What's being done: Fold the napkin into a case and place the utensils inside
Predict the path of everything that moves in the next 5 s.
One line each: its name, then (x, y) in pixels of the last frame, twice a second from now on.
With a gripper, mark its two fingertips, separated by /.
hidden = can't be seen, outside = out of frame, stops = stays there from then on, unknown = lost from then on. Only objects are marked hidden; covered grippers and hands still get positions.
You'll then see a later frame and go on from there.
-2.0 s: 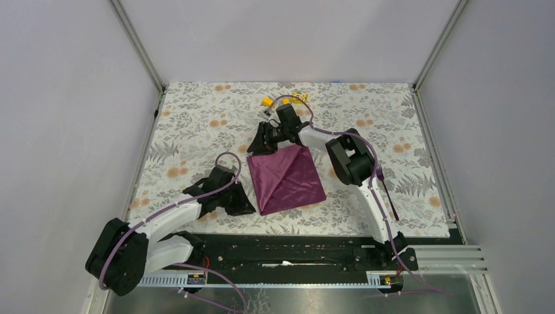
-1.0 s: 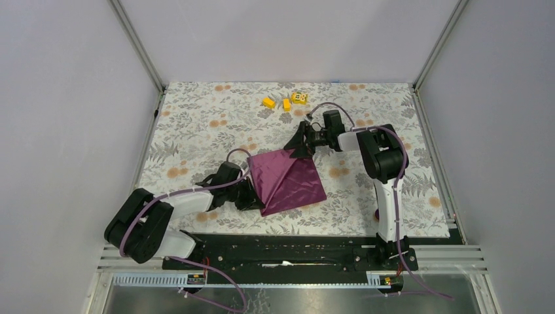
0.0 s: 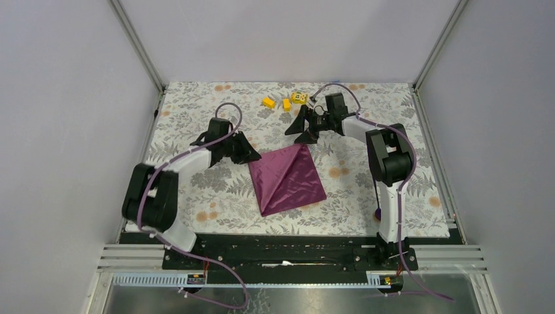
robot's left gripper: (259, 158)/(261, 156) (252, 156)/(253, 155) (249, 154)/(251, 153) (250, 160)/(252, 158) (241, 150)/(250, 143) (235, 167)/(249, 159) (235, 174)/(249, 165) (225, 173)/(241, 163) (209, 173)/(227, 161) stops
robot's right gripper: (286, 134)/(294, 141) (284, 140)/(292, 148) (284, 138)/(292, 147) (285, 139)/(293, 148) (289, 135)/(302, 141) (294, 197)/(311, 201) (304, 182)/(320, 190) (280, 185)/(299, 177) (271, 208)/(275, 205) stops

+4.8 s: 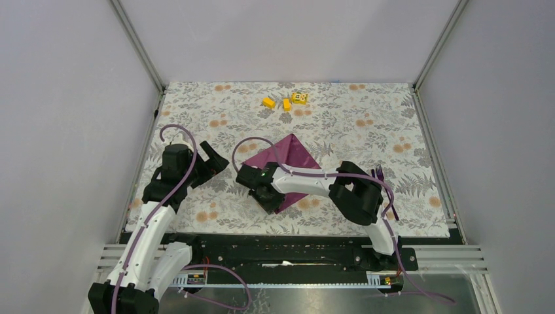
purple cloth napkin: (285, 173) (285, 173) (284, 173) (284, 174) (284, 174) (275, 175) (223, 177) (210, 180) (235, 186) (240, 186) (240, 186)
robot's left gripper: (208, 173)/(227, 161) (208, 173)/(227, 161) (217, 179)/(233, 165) (241, 188)/(247, 171) (247, 181)/(249, 173) (247, 177)/(247, 177) (197, 142)/(198, 141) (238, 159)/(238, 159) (259, 162)/(261, 161) (251, 153)/(269, 146) (241, 183)/(258, 177)
robot's right gripper: (273, 212)/(277, 208) (275, 207)/(276, 206) (278, 207)/(278, 207) (277, 206)/(277, 206) (278, 205)/(278, 205) (275, 207)/(275, 207) (209, 200)/(209, 200) (248, 207)/(248, 207) (270, 207)/(270, 207) (272, 204)/(280, 205) (267, 208)/(273, 207)

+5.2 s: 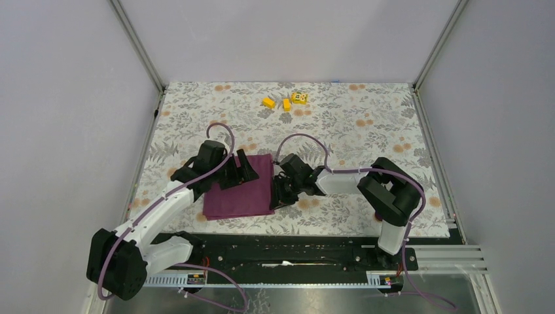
purple cloth napkin: (239, 186) (253, 191) (270, 191) (271, 191) (274, 190) (279, 188) (284, 186) stops
robot's left gripper: (241, 182)/(258, 176) (240, 182)/(257, 176) (240, 177)/(252, 171) (232, 171)/(237, 168) (227, 176)/(234, 171) (230, 173)/(242, 166) (234, 174)/(247, 166) (226, 173)/(241, 163) (215, 178)/(230, 166) stops
robot's right gripper: (271, 208)/(273, 208) (293, 206)/(293, 206) (294, 169)/(304, 168) (274, 160)/(278, 160) (280, 161)/(290, 161) (299, 196)/(304, 197) (310, 177)/(322, 176) (272, 216)/(285, 198) (281, 222)/(288, 214) (278, 228)/(287, 217) (284, 221)/(286, 218)

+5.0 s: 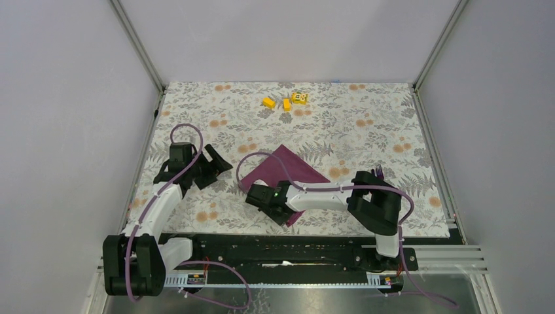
purple cloth napkin: (284, 186) (284, 186) (284, 183) (284, 183) (284, 183) (281, 185) (277, 189) stops
robot's left gripper: (216, 178)/(231, 166) (222, 185)/(236, 172) (235, 194)/(243, 178) (241, 191)/(246, 180) (242, 186)/(245, 181) (235, 182)/(235, 182) (230, 175)/(230, 175) (232, 177)/(235, 174) (247, 166)/(247, 166) (252, 179)/(252, 179) (233, 174)/(248, 169)
robot's right gripper: (285, 219)/(286, 218) (285, 217)/(285, 217) (283, 211)/(283, 211) (282, 208)/(282, 208) (281, 206)/(281, 206) (273, 220)/(273, 220) (267, 221)/(267, 221) (273, 220)/(273, 220) stops

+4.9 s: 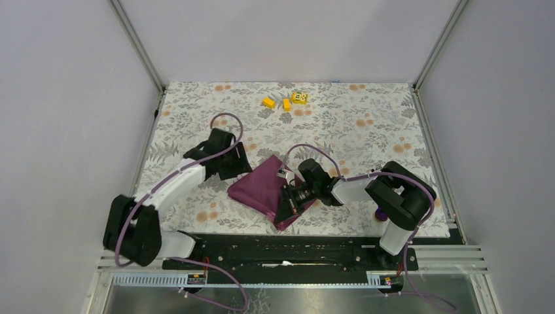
robot's left gripper: (236, 175)/(250, 170) (220, 198)/(233, 186) (231, 193)/(235, 188) (234, 180)/(234, 180) (249, 171)/(249, 171) (255, 169)/(256, 169) (255, 169)/(256, 169) (255, 170)/(256, 170) (255, 169)/(256, 168) (247, 159)/(256, 152) (251, 166)/(256, 163)
robot's right gripper: (275, 221)/(275, 221) (275, 221)/(275, 221) (274, 221)/(274, 221) (275, 221)/(275, 221) (282, 218)/(282, 218) (286, 214)/(286, 214) (286, 211)/(293, 210) (284, 204)/(294, 202) (286, 206)/(286, 206) stops

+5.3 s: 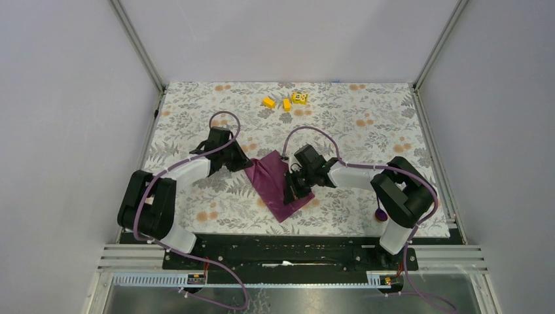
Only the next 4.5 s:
robot's left gripper: (251, 164)/(252, 163) (259, 165)/(259, 165) (253, 161)/(258, 158) (251, 162)/(253, 161) (254, 163)/(256, 162) (253, 157)/(256, 155) (272, 155)/(272, 155) (265, 157)/(265, 157) (260, 157)/(260, 157) (257, 158)/(258, 158)
robot's right gripper: (285, 202)/(285, 202) (282, 199)/(284, 198) (263, 169)/(271, 166) (262, 172)/(264, 171) (260, 164)/(261, 164) (257, 160)/(262, 159) (286, 158)/(286, 158) stops

